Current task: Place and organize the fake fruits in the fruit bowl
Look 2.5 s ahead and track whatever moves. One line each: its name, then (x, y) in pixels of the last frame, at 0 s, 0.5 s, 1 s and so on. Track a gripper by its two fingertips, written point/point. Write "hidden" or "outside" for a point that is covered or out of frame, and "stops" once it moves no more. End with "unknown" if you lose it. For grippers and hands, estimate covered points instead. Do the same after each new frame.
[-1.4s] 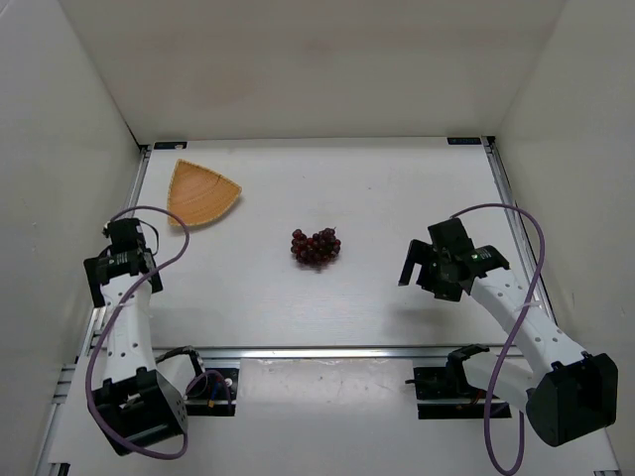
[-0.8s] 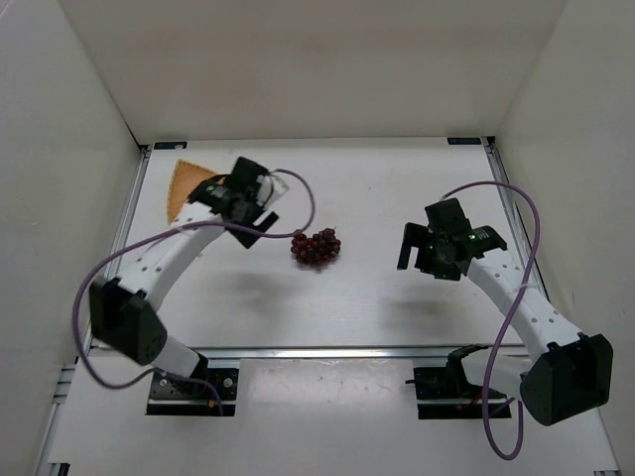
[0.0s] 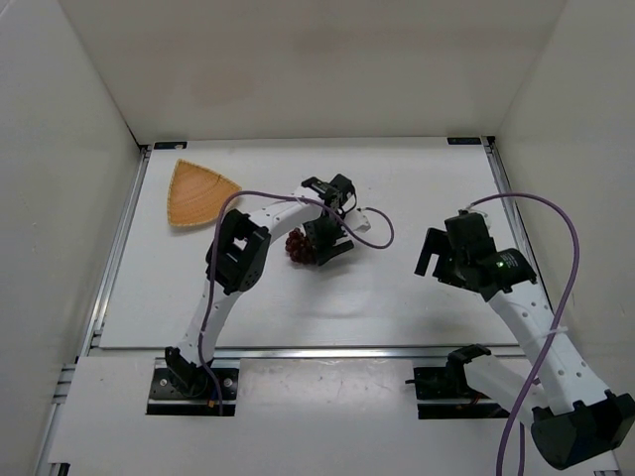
dark red grape bunch: (310, 246) (271, 229) (214, 203) (201, 196) stops
left gripper: (337, 252)/(314, 248) (289, 228)/(272, 227) (226, 200)/(210, 199) (202, 169)/(183, 165) (172, 229)/(155, 226) (150, 291)/(134, 290)
right gripper: (419, 274)/(437, 277) (408, 261)/(426, 263) (393, 242)/(410, 243) (390, 239)/(408, 240) (388, 243)/(406, 244) (385, 246)/(404, 246)

